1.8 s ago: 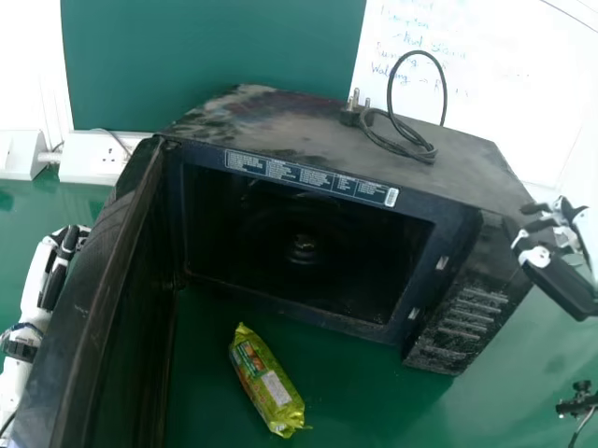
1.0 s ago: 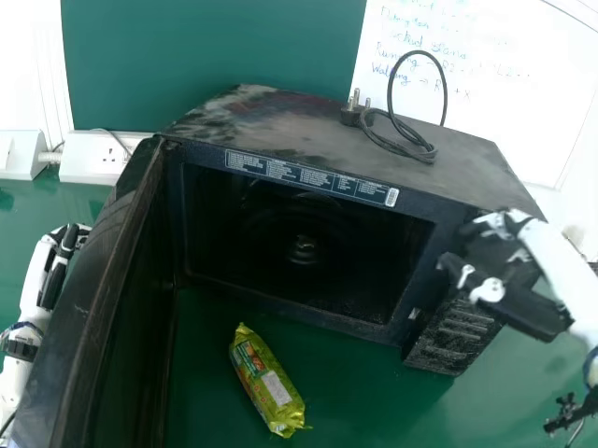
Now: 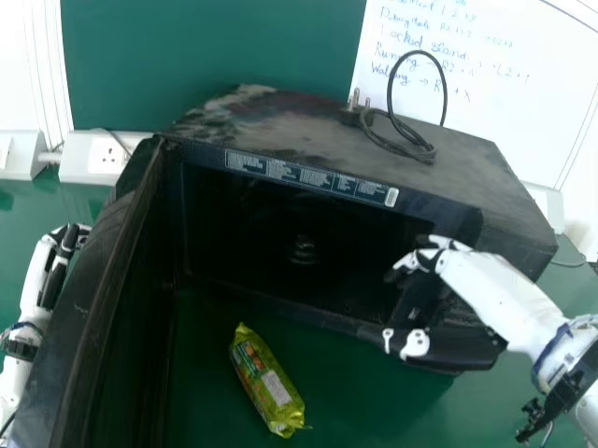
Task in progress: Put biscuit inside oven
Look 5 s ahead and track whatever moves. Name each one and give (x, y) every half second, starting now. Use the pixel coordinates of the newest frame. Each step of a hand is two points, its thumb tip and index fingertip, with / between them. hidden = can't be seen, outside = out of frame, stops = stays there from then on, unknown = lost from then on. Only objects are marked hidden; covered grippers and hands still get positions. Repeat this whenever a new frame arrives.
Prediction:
right robot hand: (359, 331)/(386, 279) (327, 366)/(346, 305) (298, 389)/(313, 324) (281, 366)/(304, 313) (264, 354)/(293, 311) (250, 364)/(285, 315) (243, 374)/(284, 327) (243, 381)/(286, 337) (243, 386)/(285, 344) (245, 385)/(286, 343) (244, 391)/(284, 345)

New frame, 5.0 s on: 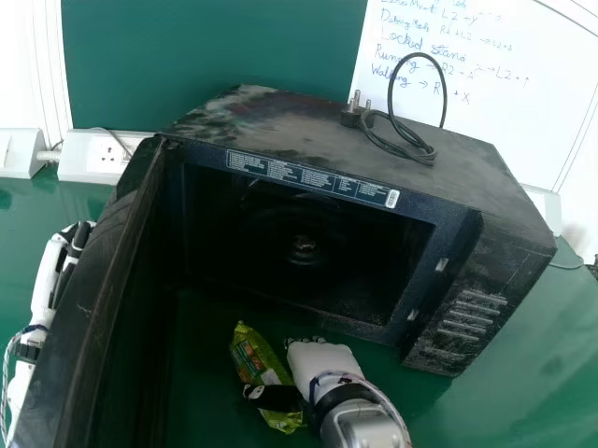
yellow-green biscuit packet: (266, 378) (260, 377) (254, 376) (252, 372) (264, 357) (277, 343) (300, 305) (302, 273) (292, 256) (292, 237) (296, 219)
right robot hand: (244, 391)/(284, 345) (239, 398)/(274, 349) (233, 405)/(263, 352) (231, 406)/(258, 351) (244, 385)/(275, 336) (256, 363)/(291, 320) (278, 319)/(317, 284) (280, 287)/(318, 251) (272, 271)/(309, 236) (274, 250)/(308, 219) (279, 230)/(311, 202)

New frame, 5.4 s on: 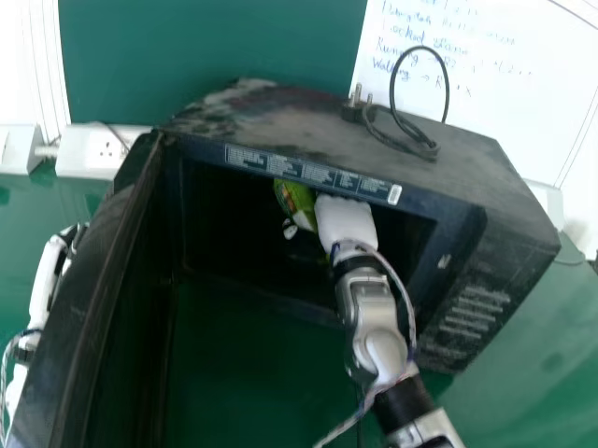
yellow-green biscuit packet: (303, 211) (299, 229) (287, 244) (284, 246) (283, 250) (283, 250) (283, 250) (288, 252) hidden hidden hidden
black microwave door: (105, 319) (105, 319) (105, 319) (105, 319) (105, 319) (105, 319) (105, 319) (206, 322) (325, 285) (343, 270) (329, 266)
left robot hand: (86, 226)/(110, 250) (88, 227)/(111, 251) (88, 227)/(111, 251) (88, 227)/(111, 251) (88, 227)/(111, 251) (88, 227)/(111, 251) (87, 227)/(111, 250) (122, 264)/(155, 248) (160, 299)/(176, 267) (169, 311)/(178, 277) (169, 314)/(179, 280)
right robot hand: (285, 222)/(317, 194) (287, 223)/(320, 193) (278, 245)/(316, 210) (266, 280)/(305, 233) (260, 314)/(292, 253) (282, 328)/(302, 266) (350, 332)/(371, 261) (435, 285)/(448, 243) (464, 267)/(479, 249) (501, 254)/(516, 237) (582, 220)/(596, 243)

